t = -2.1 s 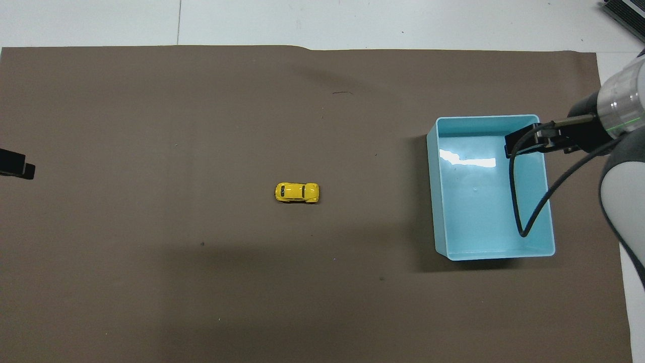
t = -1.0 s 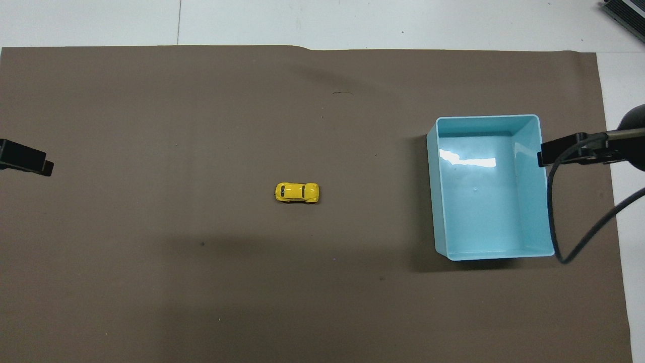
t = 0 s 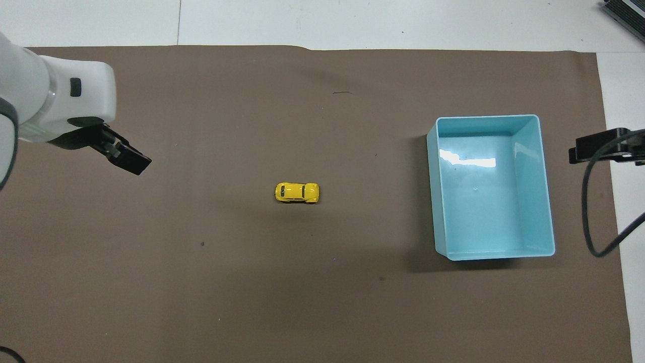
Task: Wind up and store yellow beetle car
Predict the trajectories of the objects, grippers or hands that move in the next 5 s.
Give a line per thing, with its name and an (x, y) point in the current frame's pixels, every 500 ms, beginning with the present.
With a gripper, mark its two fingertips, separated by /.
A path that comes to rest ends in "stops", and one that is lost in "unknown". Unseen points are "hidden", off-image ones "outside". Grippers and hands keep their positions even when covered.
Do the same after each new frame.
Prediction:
robot's left gripper: (155, 162)/(120, 128) (206, 164)/(188, 126) (266, 179)/(256, 143) (297, 204)/(291, 170) (304, 213)/(299, 178) (299, 205)/(297, 186) (299, 207)/(298, 190) (295, 214)/(294, 198) (283, 213)/(282, 197) (261, 211)/(261, 194) (242, 208)/(243, 192)

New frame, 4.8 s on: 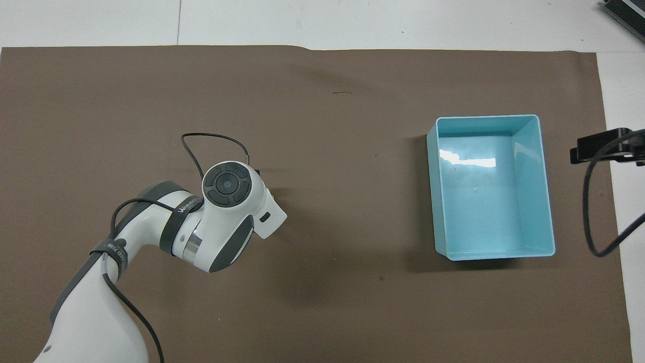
yellow beetle toy car: hidden (234, 199) (230, 199) (253, 199) (302, 199) (328, 200) stops
robot's left gripper: (251, 209)/(251, 193) (234, 207)/(234, 190) (228, 208)/(229, 187) (212, 204)/(214, 163) (171, 194)/(155, 152) (144, 176)/(105, 150) (105, 154)/(51, 150) (85, 166)/(28, 166) (79, 163)/(23, 160) stops
robot's right gripper: (638, 157)/(576, 156) (638, 157)/(576, 156) (638, 157)/(576, 156) (638, 157)/(576, 156) (638, 157)/(576, 156) (638, 157)/(576, 156) (637, 160)/(576, 159) (614, 159)/(557, 167) (553, 161)/(519, 204) (500, 159)/(484, 212) (423, 158)/(417, 206)

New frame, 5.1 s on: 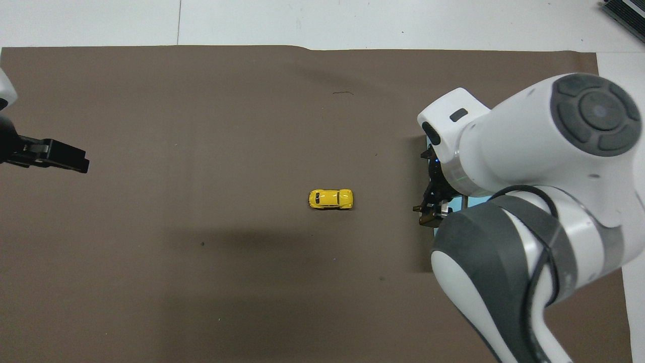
yellow beetle toy car: (331, 200) (331, 200) (331, 200) (331, 200) (331, 200) (331, 200) (339, 192) (379, 185) (451, 181) (489, 186) (487, 195)
robot's right gripper: (413, 157)/(408, 204) (380, 161)/(377, 204) (349, 168)/(347, 206) (334, 177)/(332, 213) (335, 182)/(333, 211) (332, 190)/(331, 205) (337, 182)/(336, 197) (399, 171)/(396, 188) (486, 165)/(485, 182) (490, 183)/(490, 198) (489, 189)/(490, 204)

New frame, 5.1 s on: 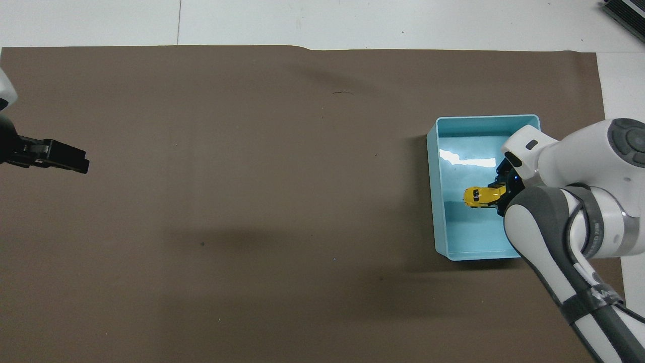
robot's right gripper: (488, 190)/(489, 204) (482, 191)/(483, 206) (485, 179)/(487, 213) (501, 158)/(495, 197) (529, 151)/(508, 189) (566, 151)/(527, 179) (543, 159)/(495, 172) (538, 163)/(487, 167) (587, 168)/(533, 167) (613, 178)/(554, 178) (610, 179)/(551, 180)

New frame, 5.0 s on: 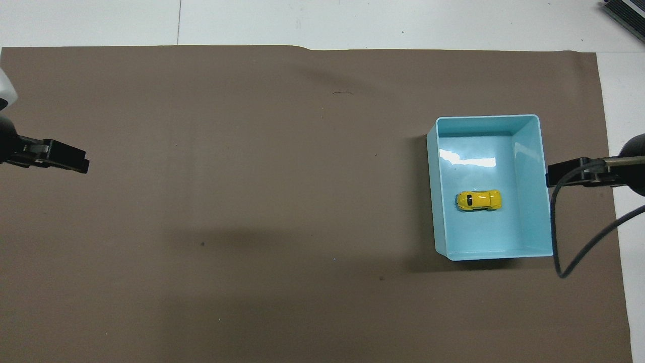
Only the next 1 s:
robot's right gripper: (610, 179)/(551, 180) (619, 181)/(559, 181) (637, 177)/(574, 176)

